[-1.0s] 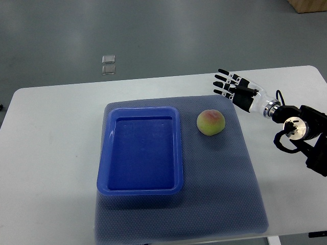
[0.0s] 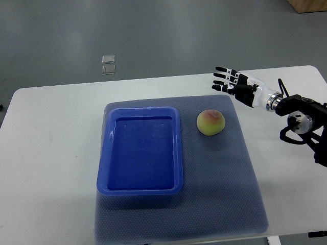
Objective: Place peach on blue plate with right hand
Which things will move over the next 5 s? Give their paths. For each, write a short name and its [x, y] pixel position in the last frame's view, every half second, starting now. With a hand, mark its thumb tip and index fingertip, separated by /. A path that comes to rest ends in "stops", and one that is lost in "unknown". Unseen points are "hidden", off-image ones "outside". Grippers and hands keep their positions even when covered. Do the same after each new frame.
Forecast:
yellow-red peach: [211, 122] [211, 122] [211, 122] [211, 122] [211, 122] [205, 121] [175, 112] [155, 117] [146, 142] [145, 147] [145, 147]
black and white robot hand: [224, 89]/[213, 87] [212, 106]/[209, 89] [212, 127]/[200, 100] [215, 132]/[200, 105] [216, 134]/[202, 109] [212, 131]/[199, 108] [184, 123]/[169, 99] [165, 127]/[146, 104] [157, 151]/[131, 132] [153, 144]/[132, 120] [173, 102]/[170, 88]

